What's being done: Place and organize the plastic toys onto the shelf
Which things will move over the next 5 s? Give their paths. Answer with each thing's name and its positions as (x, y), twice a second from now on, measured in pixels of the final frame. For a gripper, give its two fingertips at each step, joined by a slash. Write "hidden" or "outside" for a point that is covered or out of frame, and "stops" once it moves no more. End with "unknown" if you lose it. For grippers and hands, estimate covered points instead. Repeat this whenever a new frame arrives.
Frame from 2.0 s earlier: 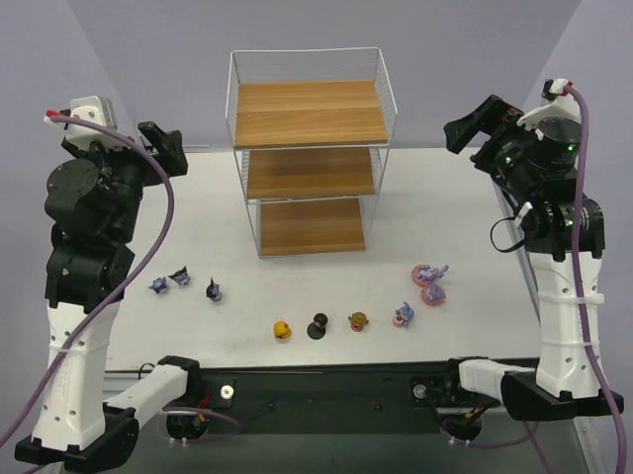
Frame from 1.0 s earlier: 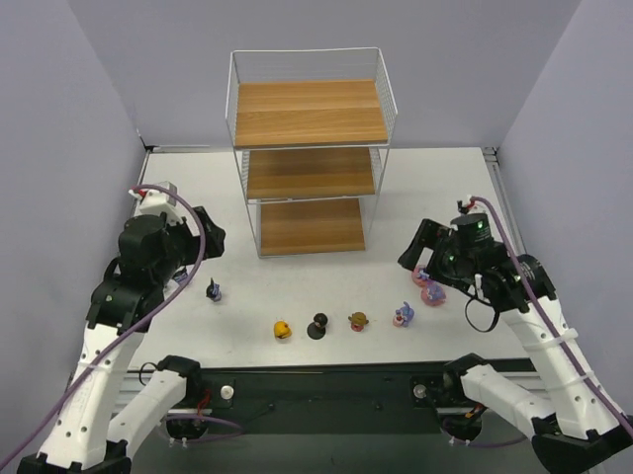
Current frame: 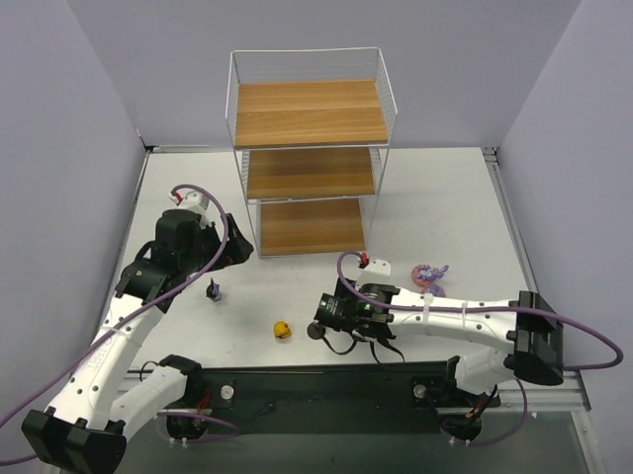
blonde doll figurine in pink dress: hidden hidden hidden hidden hidden hidden hidden (346, 209) (339, 219) (332, 228) (329, 228)
robot's left gripper: (220, 255)/(252, 247) (221, 256)/(253, 248) (222, 257)/(254, 249) (222, 257)/(254, 250) (221, 258)/(253, 250) (219, 257)/(251, 249) (228, 252)/(259, 247) (266, 240)/(290, 251) (303, 221)/(329, 241) (314, 219)/(336, 239) (321, 222)/(340, 238)
robot's right gripper: (343, 313)/(370, 319) (343, 315)/(368, 322) (345, 316)/(364, 321) (352, 319)/(360, 322) (347, 311)/(357, 313) (350, 240)/(362, 242) (352, 196)/(365, 196) (341, 208)/(353, 208) (332, 220)/(344, 220) (327, 227)/(339, 228) (324, 230)/(336, 231)

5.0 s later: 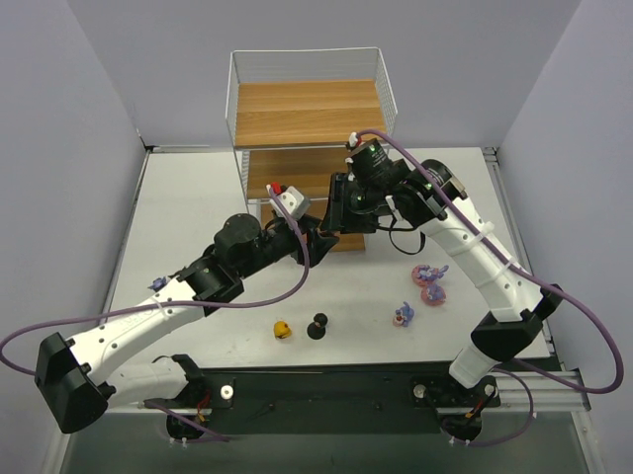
blonde doll figurine in pink dress: (329, 228) (329, 228) (329, 228) (329, 226) (330, 177) (336, 132) (366, 124) (370, 117) stops
robot's left gripper: (322, 222)/(339, 238) (325, 224)/(337, 235) (325, 224)/(337, 234) (322, 223)/(335, 233) (319, 207)/(332, 216) (333, 127)/(348, 136) (358, 124)/(372, 132) (362, 116)/(377, 123) stops
robot's right gripper: (324, 230)/(335, 231) (323, 231)/(335, 232) (322, 229)/(339, 231) (323, 222)/(349, 225) (356, 197)/(382, 205) (380, 232)/(406, 239) (392, 245)/(418, 252) (395, 247)/(420, 254) stops

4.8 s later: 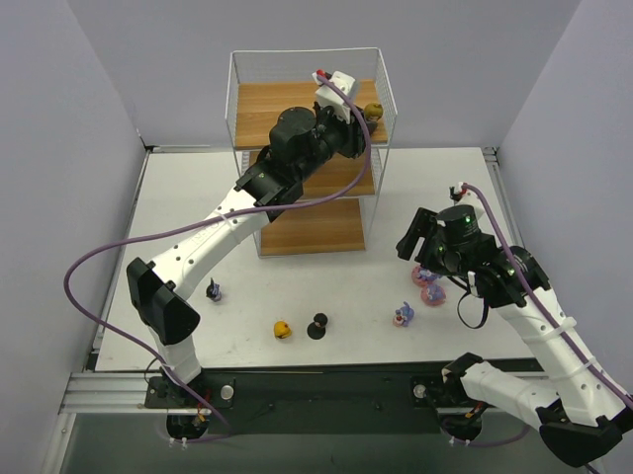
robot's left gripper: (360, 116)/(376, 124) (356, 115)/(376, 125) (352, 114)/(379, 128) (341, 113)/(377, 131) (296, 113)/(335, 134) (222, 215)/(260, 219) (196, 249)/(234, 244) (198, 258)/(236, 257) (243, 283)/(273, 295) (297, 306)/(315, 322) (309, 313)/(328, 327)
robot's right gripper: (399, 246)/(423, 254) (400, 245)/(424, 253) (402, 245)/(427, 253) (401, 244)/(428, 253) (398, 240)/(425, 249) (346, 278)/(375, 277) (310, 315)/(336, 317) (308, 320)/(327, 320) (314, 320)/(336, 318) (369, 280)/(394, 288) (382, 277)/(408, 286)

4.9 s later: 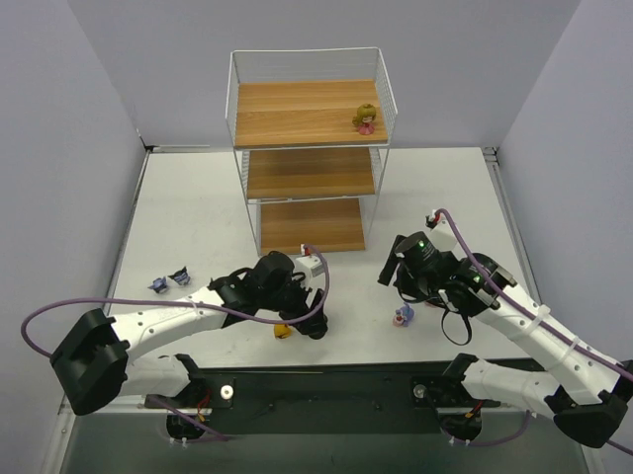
black-haired figurine on round base: (318, 326) (318, 326) (318, 326) (317, 322) (319, 300) (319, 230) hidden hidden (316, 119) stops
robot's left gripper: (309, 314)/(327, 329) (306, 314)/(325, 327) (312, 314)/(328, 324) (317, 318)/(326, 324) (318, 297)/(329, 302) (311, 223)/(327, 226) (300, 163)/(319, 164) (304, 130)/(324, 130) (295, 108)/(313, 104) (306, 114)/(323, 109) (307, 114)/(324, 108)
robot's right gripper: (382, 277)/(407, 286) (386, 276)/(411, 286) (388, 279)/(413, 288) (390, 280)/(414, 290) (393, 280)/(417, 290) (406, 264)/(429, 275) (409, 257)/(432, 267) (410, 253)/(432, 263) (409, 258)/(431, 268) stops

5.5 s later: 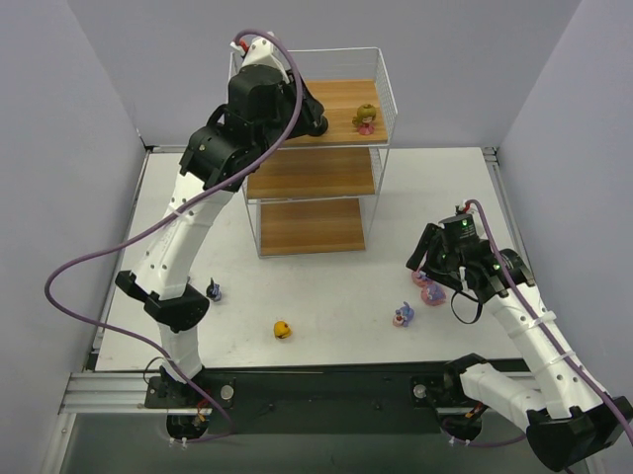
robot's left gripper: (305, 112)/(321, 107) (306, 117)/(326, 111) (305, 117)/(328, 111) (298, 118)/(323, 111) (300, 122)/(308, 120) (299, 124)/(302, 123) (296, 130)/(299, 129) (301, 135)/(304, 134) (306, 134)/(310, 133) (272, 153)/(289, 152) (209, 213)/(245, 214)
robot's right gripper: (409, 264)/(430, 274) (409, 264)/(431, 274) (409, 263)/(430, 273) (408, 264)/(429, 274) (407, 264)/(429, 274) (407, 264)/(429, 274) (407, 265)/(428, 274) (405, 265)/(427, 274) (403, 266)/(424, 275) (360, 273)/(386, 272) (286, 333)/(309, 314)

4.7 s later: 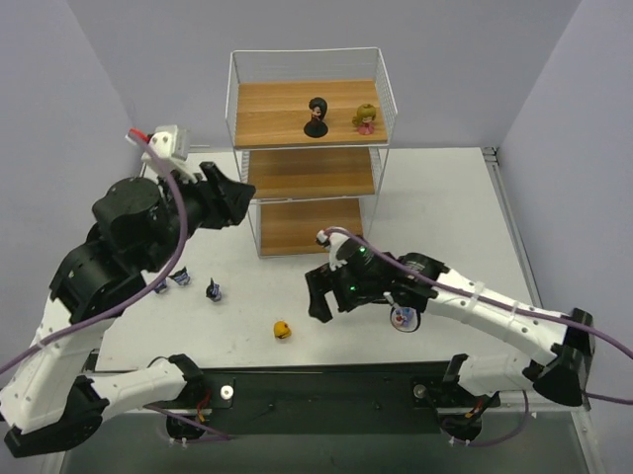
yellow-haired figurine: (282, 330) (282, 330) (282, 330) hidden hidden hidden (296, 227) (297, 230) hidden hidden (299, 217)
robot's left gripper: (231, 186)/(256, 185) (209, 227)/(246, 228) (216, 227)/(254, 229) (220, 222)/(258, 225) (201, 219)/(240, 219) (196, 210)/(236, 212) (260, 218)/(287, 247) (293, 211)/(311, 246) (302, 217)/(313, 241) stops
robot's right gripper: (312, 311)/(336, 296) (273, 341)/(295, 322) (272, 334)/(289, 320) (276, 332)/(283, 326) (256, 275)/(268, 269) (288, 221)/(302, 219) (292, 217)/(305, 217) (291, 228)/(304, 228) (292, 230)/(306, 229) (294, 229)/(307, 229) (298, 224)/(325, 224)

